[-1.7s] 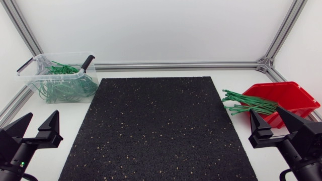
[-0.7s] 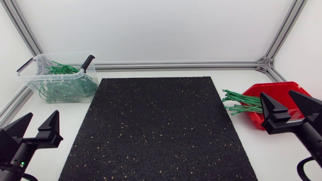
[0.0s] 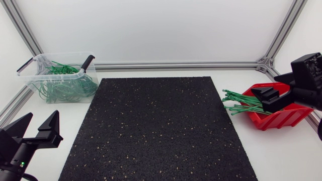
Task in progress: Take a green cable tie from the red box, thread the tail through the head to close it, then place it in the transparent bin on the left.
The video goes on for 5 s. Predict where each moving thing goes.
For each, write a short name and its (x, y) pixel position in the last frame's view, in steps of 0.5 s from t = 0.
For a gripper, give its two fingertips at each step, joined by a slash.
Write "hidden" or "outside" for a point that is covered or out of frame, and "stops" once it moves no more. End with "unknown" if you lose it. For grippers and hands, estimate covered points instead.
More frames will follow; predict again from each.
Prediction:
green cable tie: (254, 109) (254, 109) (254, 109) (254, 109) (253, 110) (254, 112) (260, 116) stops
robot's right gripper: (248, 90)/(274, 78) (243, 117)/(255, 100) (244, 137)/(245, 114) (239, 135)/(240, 114) (240, 128)/(241, 107) (241, 139)/(240, 117) (252, 140)/(251, 116) (255, 147)/(253, 122) (259, 157)/(256, 130) (257, 153)/(254, 128) (256, 144)/(253, 120)

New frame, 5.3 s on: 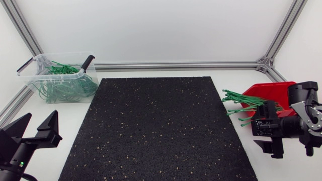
green cable tie: (260, 117) (260, 117) (260, 117) (259, 117) (260, 117) (262, 118) (263, 119) hidden (253, 116) (226, 129) (195, 139)
robot's left gripper: (32, 114)/(60, 111) (32, 114)/(60, 111) (32, 114)/(60, 111) (32, 114)/(60, 111) (32, 114)/(60, 111) (32, 114)/(60, 111) (32, 114)/(60, 111) (32, 114)/(60, 111) (32, 114)/(60, 111) (30, 114)/(58, 111) (37, 124)/(62, 119)
robot's right gripper: (254, 142)/(251, 120) (255, 140)/(252, 119) (254, 131)/(253, 120) (252, 128)/(252, 121) (253, 126)/(252, 119) (252, 126)/(251, 121) (254, 123)/(254, 122) (252, 107)/(252, 107) (242, 93)/(242, 93) (209, 112)/(209, 112) (176, 119)/(176, 119)

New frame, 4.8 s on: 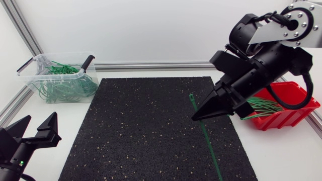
green cable tie: (207, 138) (176, 141) (170, 137) (174, 133) (174, 130) (172, 128) (170, 128) (169, 127) (168, 128) (167, 128) (165, 128)
robot's left gripper: (31, 116)/(59, 113) (46, 111)/(66, 108) (64, 85)/(84, 87) (107, 78)/(122, 88) (141, 84)/(148, 97) (158, 84)/(163, 98) (162, 86)/(166, 94) (164, 88)/(167, 93) (165, 88)/(166, 91) (166, 87)/(166, 88) (167, 88)/(167, 88)
robot's right gripper: (191, 121)/(191, 121) (160, 124)/(160, 124) (155, 119)/(155, 119) (158, 109)/(158, 109) (162, 103)/(162, 103) (160, 101)/(160, 101) (158, 101)/(158, 101) (156, 102)/(156, 102) (156, 103)/(156, 103) (156, 103)/(156, 103) (153, 105)/(153, 105)

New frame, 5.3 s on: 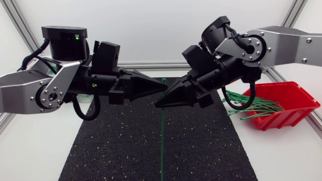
green cable tie: (163, 128) (163, 127) (163, 127) (164, 127) (164, 126) (163, 125) (156, 121) (152, 117) (153, 116) (153, 113) (152, 113)
robot's left gripper: (168, 88)/(168, 88) (168, 87)/(168, 87) (167, 86)/(168, 88) (167, 86)/(168, 89) (167, 86)/(167, 87) (167, 87)/(167, 87) (158, 82)/(158, 82) (153, 73)/(153, 73) (158, 73)/(158, 73) (154, 63)/(154, 63) (154, 67)/(154, 66)
robot's right gripper: (153, 107)/(153, 107) (158, 107)/(158, 106) (159, 105)/(159, 105) (160, 104)/(160, 104) (160, 104)/(160, 104) (160, 104)/(160, 104) (167, 110)/(168, 95) (182, 134)/(182, 110) (174, 99)/(178, 73) (168, 103)/(166, 80) (157, 132)/(149, 117)

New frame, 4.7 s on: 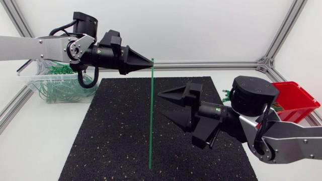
green cable tie: (151, 112) (152, 114) (151, 116) (150, 117) (150, 117) (149, 120) (150, 126) (149, 134) (144, 143) (143, 140) (144, 131)
robot's left gripper: (154, 66)/(154, 65) (154, 67)/(154, 67) (154, 69)/(154, 69) (157, 73)/(157, 73) (156, 77)/(156, 77) (151, 87)/(151, 87) (153, 92)/(153, 92) (150, 96)/(150, 96) (145, 103)/(145, 103) (147, 98)/(147, 98) (148, 101)/(148, 101)
robot's right gripper: (162, 113)/(157, 93) (156, 138)/(148, 126) (152, 154)/(148, 149) (150, 155)/(146, 152) (144, 148)/(144, 147) (136, 134)/(136, 134) (139, 143)/(139, 143) (139, 158)/(139, 158) (131, 169)/(131, 169) (133, 142)/(133, 142) (122, 117)/(122, 117)

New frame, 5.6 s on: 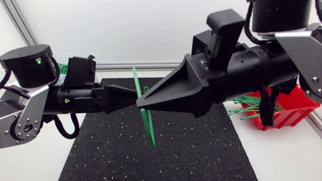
green cable tie: (146, 118) (150, 119) (152, 118) (152, 120) stops
robot's right gripper: (134, 105)/(134, 105) (143, 115)/(143, 115) (146, 111)/(146, 111) (144, 113)/(144, 113) (145, 113)/(145, 113) (147, 111)/(147, 111) (144, 114)/(144, 114) stops

